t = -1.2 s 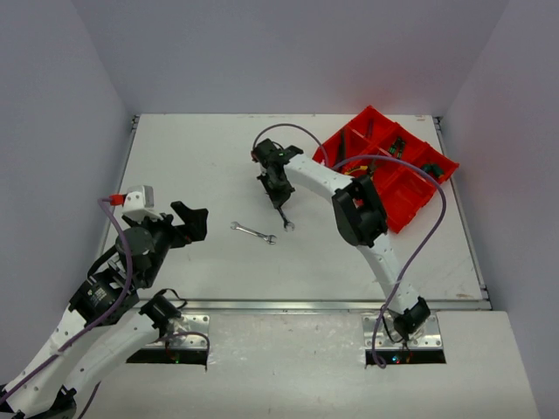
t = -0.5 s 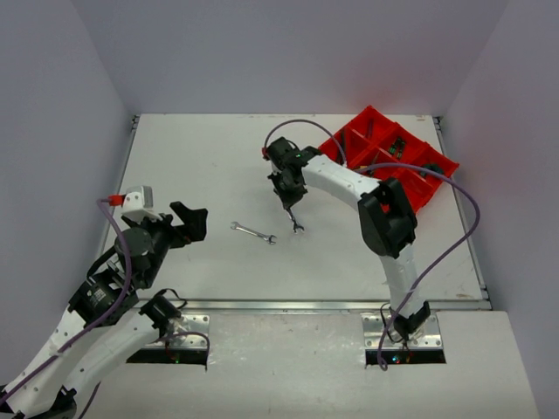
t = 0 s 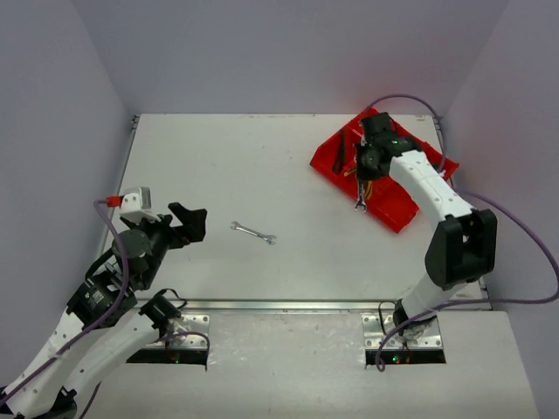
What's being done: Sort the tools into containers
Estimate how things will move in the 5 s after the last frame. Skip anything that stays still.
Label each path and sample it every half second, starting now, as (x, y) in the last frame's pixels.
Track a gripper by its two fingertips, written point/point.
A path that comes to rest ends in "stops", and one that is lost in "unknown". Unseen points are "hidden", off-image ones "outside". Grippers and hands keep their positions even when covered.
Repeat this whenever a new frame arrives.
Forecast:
silver open-end wrench: (361, 183) (407, 179) (404, 191) (404, 198) stops
silver open-end wrench: (253, 232) (253, 232) (253, 232) (253, 232) (253, 232) (253, 232) (255, 232) (266, 233) (330, 204) (409, 182) (401, 196)
robot's left gripper: (173, 213)/(205, 210) (175, 213)/(207, 211) (177, 212)/(209, 211) (179, 212)/(212, 211) (176, 212)/(209, 209) (177, 213)/(209, 210) (177, 213)/(209, 209) (176, 213)/(209, 209) (180, 213)/(212, 211) (186, 213)/(218, 212) (187, 212)/(219, 212)
robot's right gripper: (361, 178)/(361, 178) (407, 175)/(407, 175) (405, 183)/(407, 183) (382, 175)/(409, 180) (272, 216)/(295, 203) (237, 241)/(251, 222) (249, 237)/(253, 231) (262, 240)/(262, 240) (333, 184)/(333, 184) (409, 181)/(409, 181) (393, 177)/(422, 185)

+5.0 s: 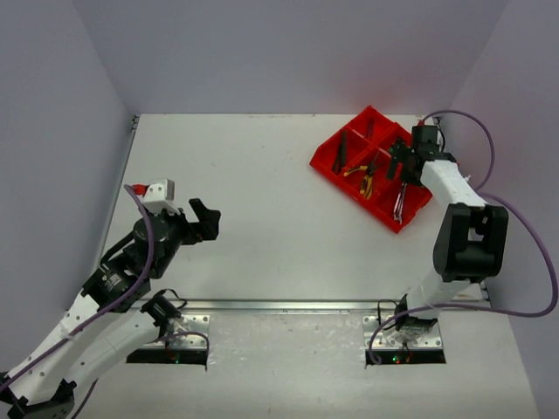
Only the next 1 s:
robot's left gripper: (186, 212)/(219, 212) (162, 210)/(195, 201) (154, 204)/(188, 195)
robot's right gripper: (394, 178)/(422, 185) (376, 174)/(410, 177) (390, 216)/(425, 217)

